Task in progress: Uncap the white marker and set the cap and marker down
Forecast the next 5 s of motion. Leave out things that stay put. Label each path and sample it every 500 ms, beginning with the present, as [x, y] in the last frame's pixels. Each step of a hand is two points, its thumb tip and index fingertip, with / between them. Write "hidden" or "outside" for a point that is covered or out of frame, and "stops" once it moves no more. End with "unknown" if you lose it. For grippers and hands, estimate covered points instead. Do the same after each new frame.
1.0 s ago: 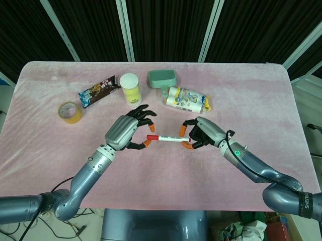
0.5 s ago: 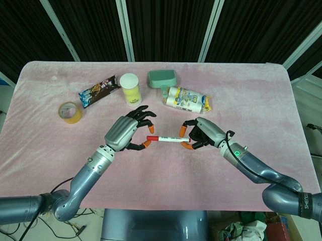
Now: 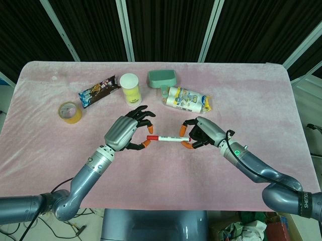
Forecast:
white marker: [172, 139] [172, 139] [173, 139] [176, 138] [182, 137] [188, 139] [190, 144] [189, 146] [189, 145] [189, 145] [185, 149]
red marker cap: [152, 138] [153, 138] [154, 138] [153, 136] [148, 132] [132, 137] [114, 141] [112, 144] [115, 144] stops
left robot hand: [149, 140]/[151, 133] [151, 141]/[153, 135] [152, 140]/[154, 135] [151, 138]/[152, 133] [146, 135]/[147, 129] [131, 139]/[132, 134] [112, 143]/[113, 139] [109, 145]/[109, 140] [112, 147]/[113, 131] [110, 144]/[112, 119] [106, 142]/[108, 114]
right robot hand: [182, 142]/[181, 137] [182, 142]/[182, 136] [183, 142]/[183, 136] [186, 141]/[186, 136] [192, 140]/[192, 135] [197, 142]/[198, 137] [198, 147]/[199, 142] [197, 149]/[197, 145] [197, 149]/[198, 144] [197, 149]/[197, 144] [192, 153]/[192, 148]

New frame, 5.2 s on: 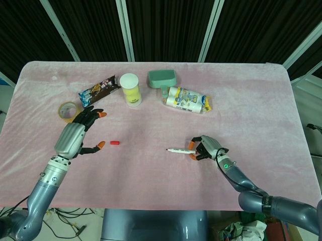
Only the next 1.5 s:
left robot hand: [104, 142]/[106, 114] [106, 142]/[108, 115] [81, 146]/[82, 120] [52, 162]/[51, 135]
right robot hand: [190, 155]/[190, 150] [190, 156]/[189, 133] [226, 146]/[226, 115] [268, 167]/[275, 135]

